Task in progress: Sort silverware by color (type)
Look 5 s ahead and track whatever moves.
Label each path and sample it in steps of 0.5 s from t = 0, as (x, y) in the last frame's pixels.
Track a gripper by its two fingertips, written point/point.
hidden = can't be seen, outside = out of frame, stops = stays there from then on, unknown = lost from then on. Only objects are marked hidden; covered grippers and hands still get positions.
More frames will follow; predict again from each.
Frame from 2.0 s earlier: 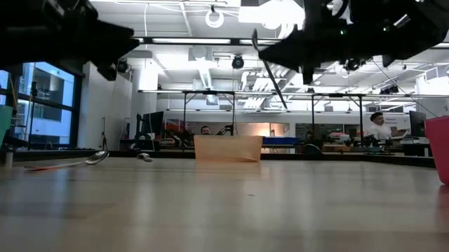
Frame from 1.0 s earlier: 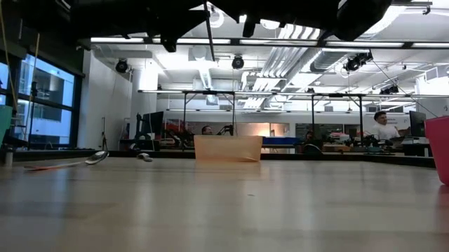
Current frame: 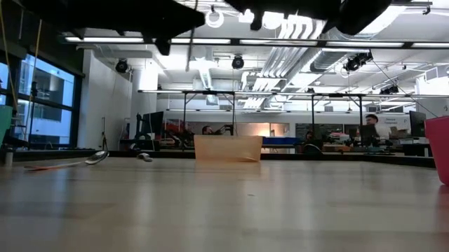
robot's left gripper: (206, 18)/(206, 17) (136, 24)/(136, 23) outside outside outside outside (23, 36)/(22, 35) (113, 87)/(113, 87) (135, 115)/(136, 112) (80, 142)/(84, 139) (79, 162)/(83, 162)
robot's right gripper: outside (220, 9)/(220, 9) (223, 33)/(223, 33) (223, 36)/(223, 36) (225, 31)/(225, 31) (226, 30)/(226, 30) (222, 34)/(222, 34) (215, 58)/(215, 58) (207, 104)/(207, 104) (204, 107)/(204, 107) (199, 104)/(199, 104)

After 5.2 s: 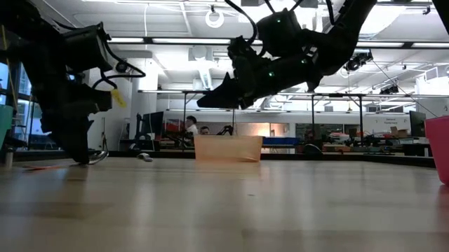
orange-handled spoon: (72, 162) (80, 153) (133, 103) (151, 58) (149, 48) (150, 48) (160, 50) (195, 63) (225, 108) (228, 131) hidden
robot's left gripper: (83, 164)/(86, 165) (91, 158)/(91, 158) (157, 82)/(157, 82) (160, 43)/(160, 43) (160, 37)/(160, 37) (160, 35)/(160, 35) (161, 40)/(160, 38) (160, 55)/(160, 53) (158, 52)/(158, 52) (157, 53)/(157, 53) (153, 71)/(153, 71)
robot's right gripper: (199, 104)/(199, 104) (200, 108)/(200, 108) (189, 97)/(190, 98) (149, 46)/(153, 57) (145, 40)/(149, 48) (147, 47)/(147, 48) (156, 57)/(156, 57) (200, 72)/(200, 72) (228, 117)/(228, 117) (233, 138)/(233, 138) (220, 113)/(223, 114)

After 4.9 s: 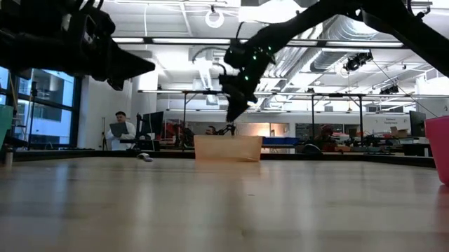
robot's left gripper: (156, 66)/(156, 66) (143, 59)/(143, 59) (132, 41)/(132, 41) (127, 55)/(127, 55) (123, 51)/(123, 51) (123, 54)/(123, 54) (123, 55)/(123, 55) (123, 62)/(123, 62) (123, 79)/(123, 79) (127, 92)/(127, 92) (129, 106)/(129, 106)
robot's right gripper: (228, 121)/(230, 122) (177, 85)/(180, 87) (156, 106)/(161, 109) (153, 121)/(161, 124) (150, 136)/(150, 136) (147, 132)/(147, 132) (153, 128)/(153, 128) (173, 142)/(173, 142) (189, 150)/(189, 150) (180, 128)/(180, 128) (180, 120)/(180, 120)

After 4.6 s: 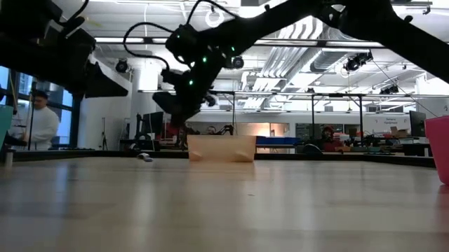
gray-handled spoon: (145, 157) (145, 157) (145, 157) (141, 157) (131, 157) (116, 157) (121, 156) (127, 158) (133, 159) (149, 139) (167, 114)
robot's left gripper: (127, 93)/(127, 93) (128, 110)/(128, 110) (137, 129)/(142, 129) (145, 150)/(151, 150) (126, 157)/(131, 158) (106, 158)/(106, 159) (133, 134)/(133, 134) (151, 142)/(152, 142) (142, 162)/(143, 164) (144, 151)/(144, 151) (183, 109)/(183, 109)
robot's right gripper: (175, 126)/(175, 126) (195, 108)/(195, 108) (254, 63)/(254, 63) (263, 56)/(263, 56) (263, 56)/(263, 56) (263, 56)/(263, 56) (261, 77)/(261, 77) (250, 106)/(252, 107) (250, 105)/(252, 107) (264, 103)/(266, 104) (245, 92)/(247, 96)

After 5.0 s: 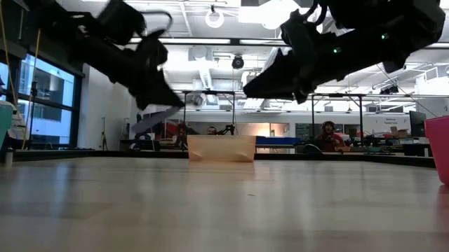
gray-handled spoon: (167, 114) (173, 83) (180, 52) (205, 27) (303, 31) (404, 36) hidden hidden hidden hidden hidden
robot's left gripper: (183, 109)/(183, 109) (199, 38)/(198, 38) (196, 14)/(196, 14) (195, 10)/(195, 9) (174, 45)/(174, 42) (171, 44)/(170, 42) (170, 44)/(169, 41) (170, 45)/(169, 43) (170, 47)/(169, 45) (168, 61)/(166, 60) (168, 66)/(168, 66)
robot's right gripper: (245, 92)/(247, 96) (200, 60)/(209, 72) (179, 17)/(185, 33) (180, 32)/(181, 34) (261, 34)/(261, 35) outside outside outside outside outside (288, 83)/(288, 83)

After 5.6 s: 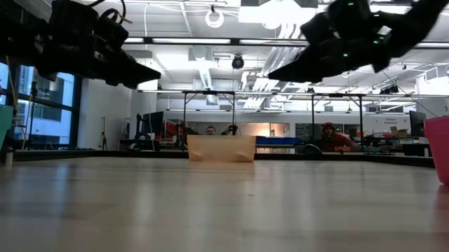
robot's left gripper: (162, 76)/(162, 76) (147, 71)/(147, 71) (136, 71)/(136, 71) (122, 64)/(122, 64) (121, 65)/(121, 65) (123, 73)/(123, 73) stops
robot's right gripper: (267, 78)/(267, 78) (315, 65)/(315, 65) (332, 58)/(332, 58) (342, 54)/(342, 54) (340, 58)/(340, 58) (339, 82)/(339, 82) stops

